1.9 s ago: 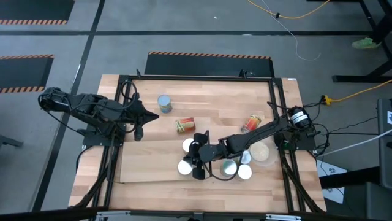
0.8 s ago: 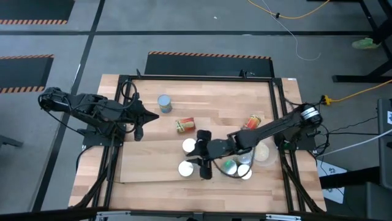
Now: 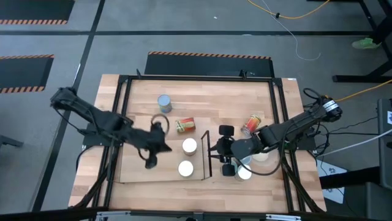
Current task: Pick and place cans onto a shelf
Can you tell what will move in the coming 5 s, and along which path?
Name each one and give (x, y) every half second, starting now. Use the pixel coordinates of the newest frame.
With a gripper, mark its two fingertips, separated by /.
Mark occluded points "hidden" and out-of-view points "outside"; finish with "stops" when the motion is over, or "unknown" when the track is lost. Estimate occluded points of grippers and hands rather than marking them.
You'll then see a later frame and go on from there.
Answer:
robot's left gripper: (172, 152)/(172, 152) (173, 177)/(173, 177) (179, 182)/(179, 182) (183, 176)/(183, 176) (185, 173)/(185, 173) (180, 178)/(180, 178) (179, 145)/(179, 145) (168, 104)/(168, 104) (159, 87)/(160, 87) (156, 84)/(159, 85) (160, 90)/(163, 92)
robot's right gripper: (209, 156)/(209, 151) (212, 158)/(211, 152) (213, 159)/(212, 154) (213, 159)/(212, 154) (213, 159)/(212, 154) (221, 161)/(220, 155) (233, 143)/(233, 138) (229, 130)/(230, 125) (227, 119)/(227, 114) (228, 112)/(228, 108) (228, 111)/(229, 106)

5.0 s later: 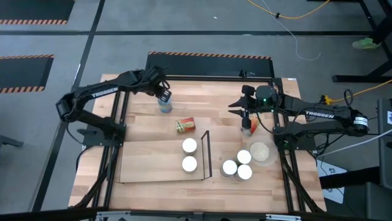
blue-labelled can: (165, 104) (165, 104) (165, 104) (165, 104) (164, 113) (162, 124) (157, 134) (145, 142) (137, 147) (135, 148) (134, 149)
robot's left gripper: (160, 90)/(163, 92) (160, 95)/(163, 97) (160, 96)/(162, 98) (161, 97)/(161, 97) (162, 97)/(162, 97) (160, 104)/(160, 104) (153, 129)/(153, 129) (139, 140)/(139, 140) (133, 137)/(133, 137) (131, 139)/(131, 139) (129, 140)/(130, 141)

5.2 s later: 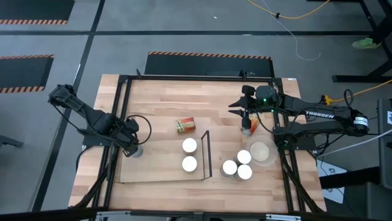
red-labelled can: (186, 125) (186, 125) (186, 125) (186, 125) (186, 125) (186, 125) (186, 125) (187, 125) (189, 122) (192, 120) (194, 118)
robot's left gripper: (129, 140)/(130, 141) (129, 140)/(130, 142) (139, 136)/(140, 137) (159, 120)/(160, 121) (164, 121)/(164, 121) (172, 124)/(172, 124) (174, 125)/(174, 125) (177, 126)/(177, 126) (181, 125)/(181, 125) (184, 124)/(184, 124) (188, 123)/(188, 123)
robot's right gripper: (228, 111)/(229, 106) (228, 111)/(229, 106) (228, 110)/(228, 105) (221, 110)/(221, 105) (216, 115)/(216, 111) (212, 121)/(211, 117) (206, 123)/(206, 120) (202, 124)/(201, 120) (197, 126)/(197, 122) stops

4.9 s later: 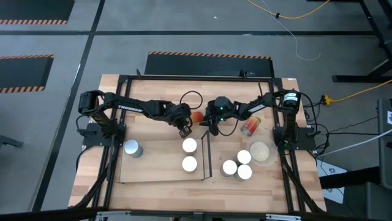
red-labelled can: (194, 118) (194, 117) (195, 117) (196, 117) (197, 117) (199, 116) (201, 116) (202, 116) (203, 116) (202, 117) (199, 117)
robot's left gripper: (188, 123)/(188, 123) (190, 122)/(190, 122) (191, 121)/(192, 122) (193, 118)/(194, 120) (193, 116)/(195, 119) (194, 113)/(195, 116) (195, 112)/(196, 115) (197, 114)/(198, 117) (202, 111)/(203, 114) stops
robot's right gripper: (199, 125)/(199, 122) (199, 125)/(199, 122) (199, 125)/(199, 122) (200, 125)/(200, 122) (200, 126)/(200, 123) (202, 128)/(202, 125) (204, 127)/(204, 125) (203, 124)/(203, 121) (204, 125)/(204, 122) (208, 130)/(208, 127) (208, 129)/(209, 126)

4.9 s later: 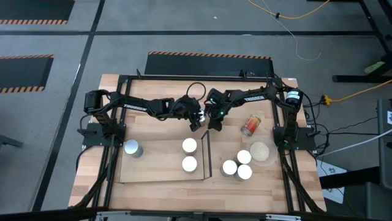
red-labelled can: (200, 117) (198, 118) (198, 118) (198, 118) (198, 118) (198, 118) (197, 118) (196, 117) (194, 116) (189, 116) (177, 119)
robot's left gripper: (202, 112)/(203, 115) (203, 111)/(204, 114) (203, 112)/(205, 117) (203, 116)/(203, 121) (197, 118)/(198, 123) (197, 118)/(197, 123) (195, 118)/(195, 123) (194, 118)/(194, 122) (194, 120)/(194, 120) (193, 117)/(193, 117) (185, 114)/(185, 114)
robot's right gripper: (208, 128)/(208, 126) (212, 131)/(212, 129) (212, 130)/(211, 128) (215, 115)/(215, 113) (216, 106)/(216, 103) (213, 103)/(213, 100) stops

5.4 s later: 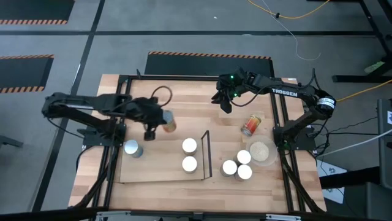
red-labelled can: (168, 121) (156, 145) (153, 148) stops
robot's left gripper: (167, 124)/(167, 124) (154, 147)/(154, 147) (151, 152)/(151, 152) (151, 152)/(151, 152) (151, 151)/(151, 153) (153, 152)/(152, 154) (161, 140)/(160, 142) (165, 129)/(166, 131) (166, 126)/(167, 128) stops
robot's right gripper: (212, 102)/(212, 99) (212, 102)/(212, 99) (211, 102)/(211, 98) (210, 100)/(210, 97) (210, 100)/(210, 97) (210, 100)/(210, 97) (224, 98)/(224, 95) (242, 98)/(243, 95) (256, 98)/(258, 96) (256, 110)/(258, 108) (253, 113)/(255, 112)

